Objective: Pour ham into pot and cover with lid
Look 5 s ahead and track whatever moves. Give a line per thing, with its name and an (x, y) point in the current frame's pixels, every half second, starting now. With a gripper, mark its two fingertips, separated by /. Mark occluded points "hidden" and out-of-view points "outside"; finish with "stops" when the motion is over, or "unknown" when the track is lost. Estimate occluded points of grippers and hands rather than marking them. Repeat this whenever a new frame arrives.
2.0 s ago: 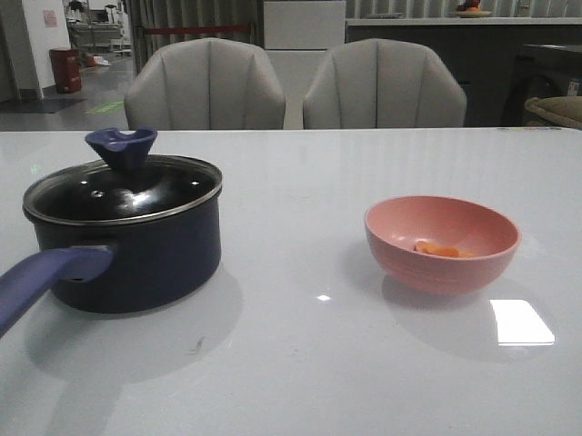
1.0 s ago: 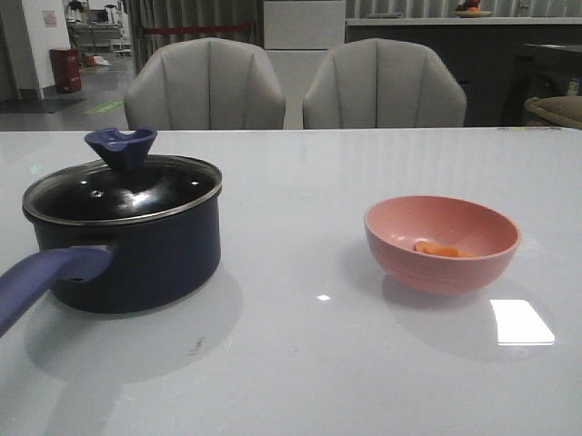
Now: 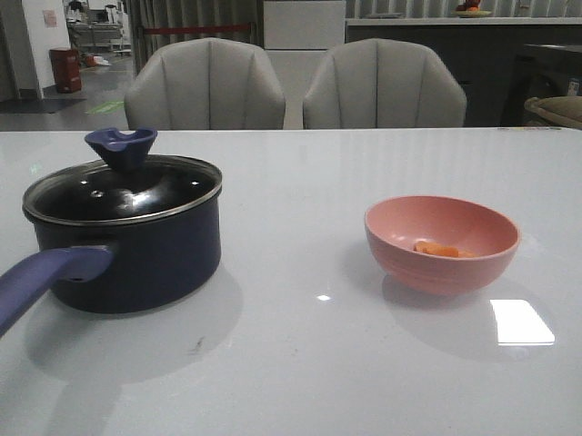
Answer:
glass lid with blue knob: (123, 183) (123, 183) (123, 183) (123, 183) (123, 183) (123, 183) (123, 183) (76, 130) hidden (1, 243) (3, 249)
left gripper: outside outside outside (0, 60)/(89, 71) (76, 105)/(170, 117) (82, 135)/(170, 142) (87, 162)/(169, 166) (35, 105)/(119, 115) outside outside outside

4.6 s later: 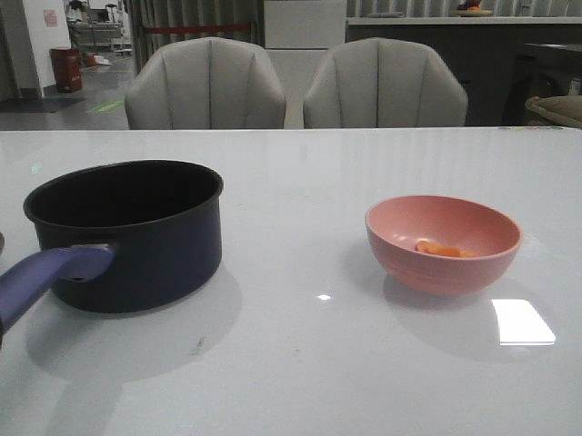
glass lid with blue knob: (1, 243) (4, 251) (5, 256) stops
pink bowl: (442, 243) (442, 243) (442, 243) (442, 243) (442, 243) (442, 243) (442, 243) (442, 243) (442, 243) (443, 243) (424, 219)
right gripper: outside outside outside outside outside outside outside outside outside (501, 212)/(550, 215) (463, 225)/(493, 229)

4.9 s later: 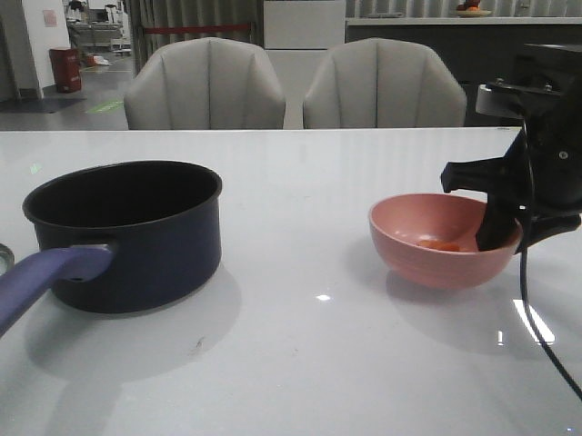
pink bowl: (445, 240) (354, 151) (238, 96) (120, 91) (95, 75) (114, 75) (128, 90) (118, 71) (213, 51) (372, 126) (432, 200)
orange ham slices: (444, 249) hidden hidden (128, 119) (100, 121) (127, 140) hidden hidden hidden hidden hidden
right gripper: (483, 248)/(513, 252) (397, 150)/(426, 156) (285, 88)/(312, 93) (171, 80)/(196, 80) (130, 74)/(156, 75) (127, 104)/(152, 105) (144, 140)/(166, 136) (121, 86)/(148, 89) (256, 40)/(283, 46) (405, 121)/(434, 121) (458, 194)/(488, 191)

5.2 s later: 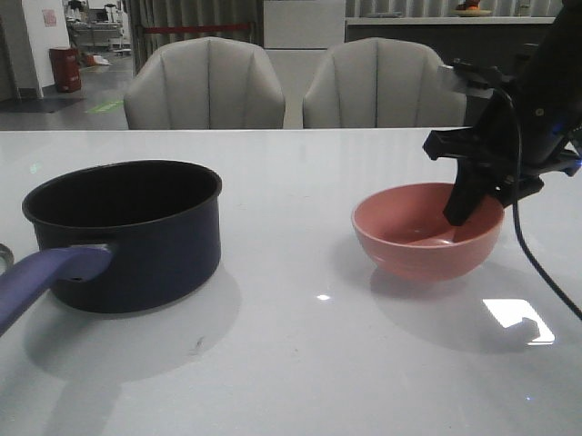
right gripper: (452, 223)/(482, 218) (453, 179)/(493, 178) (460, 15)/(507, 11) outside outside outside outside outside outside outside outside

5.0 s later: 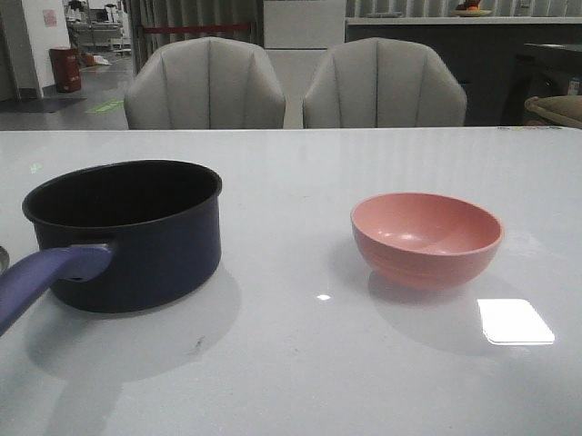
glass lid with blue knob: (4, 259) (2, 225) (35, 106) (68, 133) (101, 159) (115, 174) (116, 180) (119, 185) stops
left gripper: outside outside (0, 77)/(58, 81) (33, 104)/(96, 110) (67, 131)/(135, 138) (82, 145)/(153, 154) (85, 152)/(155, 160) (83, 138)/(158, 146) (72, 56)/(145, 62) outside outside

